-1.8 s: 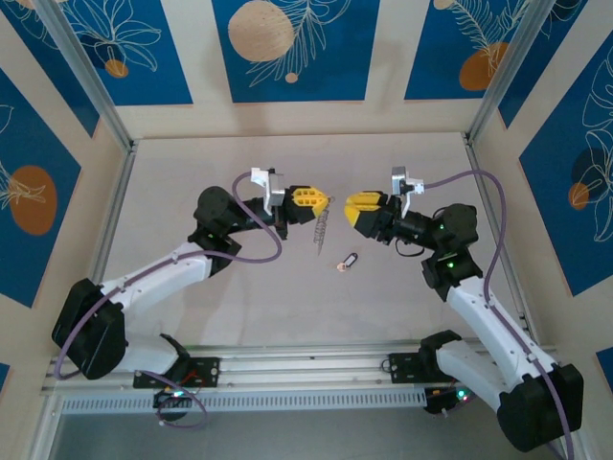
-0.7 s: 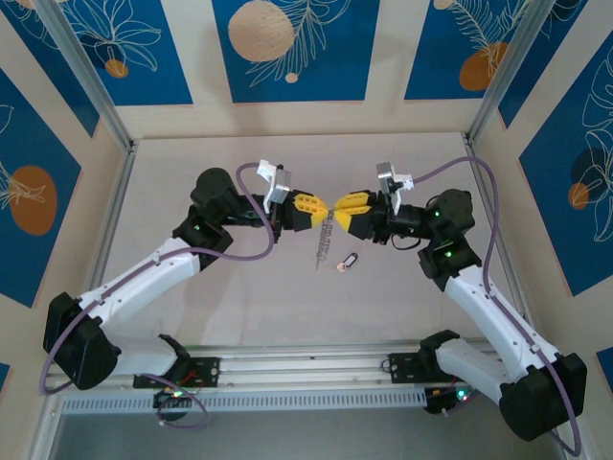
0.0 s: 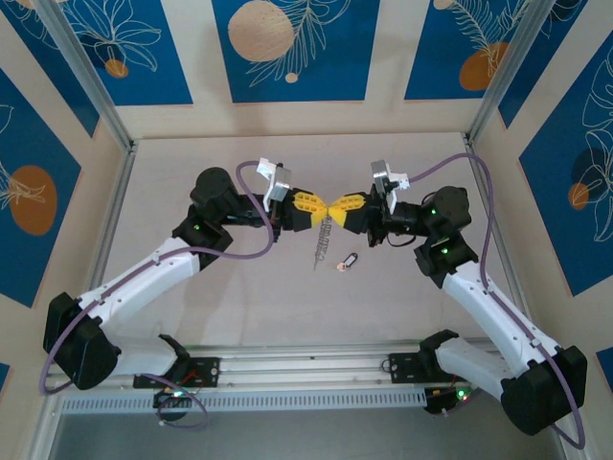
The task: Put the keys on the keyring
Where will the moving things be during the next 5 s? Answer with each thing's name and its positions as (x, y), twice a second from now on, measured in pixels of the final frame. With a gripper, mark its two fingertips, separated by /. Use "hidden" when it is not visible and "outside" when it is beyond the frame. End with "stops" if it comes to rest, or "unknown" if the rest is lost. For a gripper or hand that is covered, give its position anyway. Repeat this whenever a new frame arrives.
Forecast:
metal key holder with rings: (323, 238) (327, 230) (332, 222) (332, 219) (331, 221) (329, 224) (320, 233) (326, 239) (329, 233) (332, 237) (328, 231)
robot's left gripper: (327, 210)/(327, 212) (312, 193)/(316, 213) (319, 188)/(321, 202) (324, 185)/(325, 197) (329, 190)/(330, 198) (332, 198)/(332, 198) (322, 203)/(323, 203) (326, 212)/(326, 212) (328, 215)/(328, 215) (329, 216)/(329, 216) (324, 193)/(327, 215)
robot's right gripper: (329, 209)/(329, 209) (337, 198)/(337, 198) (338, 194)/(338, 194) (336, 194)/(336, 194) (335, 194)/(335, 194) (342, 198)/(345, 187) (351, 208)/(356, 194) (338, 219)/(339, 203) (333, 221)/(334, 207) (330, 217)/(331, 209) (333, 202)/(333, 202)

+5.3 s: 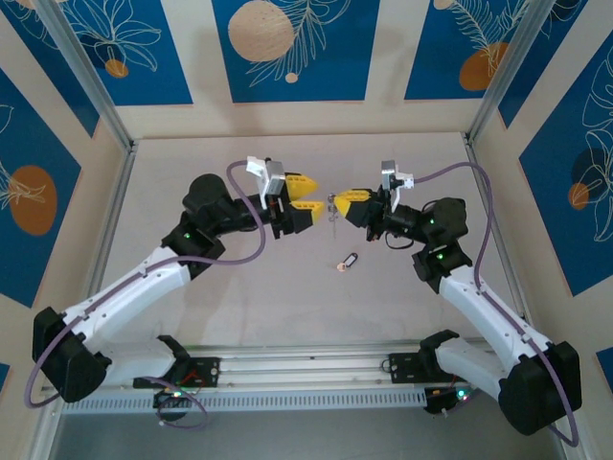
metal key holder with rings: (333, 215) (333, 222) (327, 231) (327, 237) (327, 243) (328, 247) (328, 244) (327, 235) (327, 227) (327, 219) (328, 218)
robot's left gripper: (317, 187)/(323, 204) (324, 185)/(328, 196) (332, 190)/(332, 193) (334, 196)/(334, 196) (333, 202)/(333, 202) (332, 214)/(332, 214) (333, 207)/(333, 211) (318, 185)/(324, 198) (327, 180)/(330, 190) (331, 186)/(332, 191) (333, 190)/(333, 190)
robot's right gripper: (336, 198)/(336, 198) (338, 194)/(338, 194) (338, 195)/(338, 194) (343, 199)/(346, 188) (346, 211)/(349, 199) (338, 214)/(340, 205) (335, 211)/(335, 210) (339, 194)/(340, 193) stops

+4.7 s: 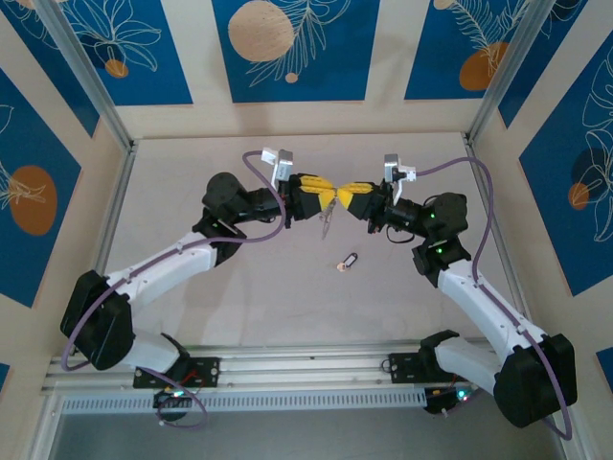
metal key holder with rings: (328, 217) (328, 219) (329, 222) (331, 231) (332, 236) (329, 233) (328, 235) (331, 237) (335, 231) (336, 223) (333, 222)
robot's left gripper: (332, 186)/(332, 192) (333, 190)/(333, 190) (334, 194)/(335, 194) (333, 203)/(333, 203) (332, 205)/(332, 205) (332, 205)/(332, 205) (332, 206)/(332, 206) (333, 198)/(334, 205) (320, 189)/(324, 200) (329, 184)/(330, 192) (333, 190)/(333, 197)
robot's right gripper: (338, 190)/(339, 190) (337, 192)/(338, 189) (350, 200)/(354, 188) (342, 203)/(344, 195) (336, 204)/(338, 198) (345, 203)/(348, 193) (336, 209)/(338, 200) (336, 204)/(336, 204) (340, 197)/(340, 197) stops

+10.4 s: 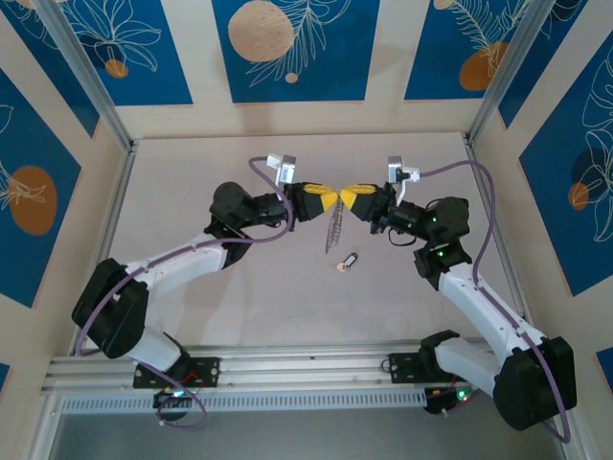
metal key holder with rings: (334, 225) (328, 229) (321, 235) (316, 242) (309, 248) (305, 245) stops
key with black tag: (346, 263) (346, 263) (346, 263) (346, 263) (343, 260) (331, 252) stops
robot's left gripper: (337, 196)/(337, 196) (337, 198)/(337, 198) (325, 207)/(325, 207) (313, 222)/(314, 222) (306, 223)/(306, 223) (304, 223)/(304, 223) stops
robot's right gripper: (342, 191)/(342, 191) (344, 192)/(345, 188) (362, 197)/(370, 198) (353, 254)/(365, 261) (340, 267)/(351, 271) (330, 248)/(338, 251) (327, 250)/(341, 254) (335, 243)/(343, 246) (335, 248)/(342, 252) stops

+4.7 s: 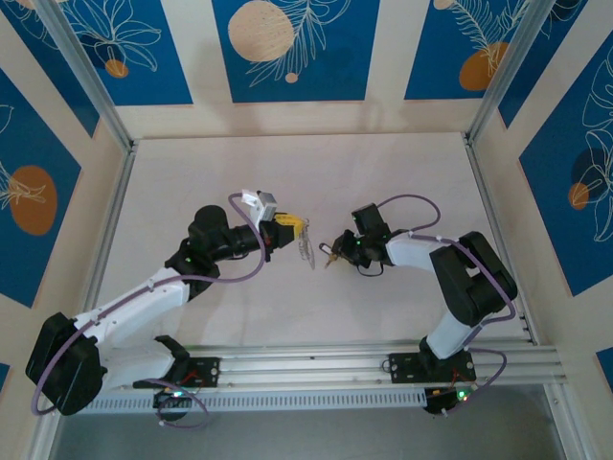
metal key holder with rings: (306, 244) (305, 244) (306, 244) (311, 242) (318, 243) (326, 246) (329, 248) (331, 250) (330, 250) (329, 247) (331, 243)
key with black tag: (329, 253) (327, 254) (336, 245) (348, 232) (352, 229) (345, 231) (338, 233) (335, 235) (334, 236) (337, 232) (340, 229)
robot's left gripper: (301, 222)/(301, 222) (301, 221)/(301, 222) (301, 222)/(301, 222) (303, 222)/(303, 222) (317, 222)/(317, 222) (328, 224)/(328, 224) (332, 228)/(332, 228) (332, 230)/(332, 230) (332, 230)/(332, 230) (331, 227)/(332, 227) (333, 223)/(333, 224)
robot's right gripper: (335, 250)/(341, 253) (335, 250)/(337, 252) (338, 242)/(339, 242) (353, 217)/(353, 217) (358, 218)/(358, 218) (352, 222)/(352, 222) (339, 222)/(340, 222) (336, 223)/(337, 223) (334, 221)/(335, 221) (342, 218)/(343, 217) (344, 220)/(344, 220)

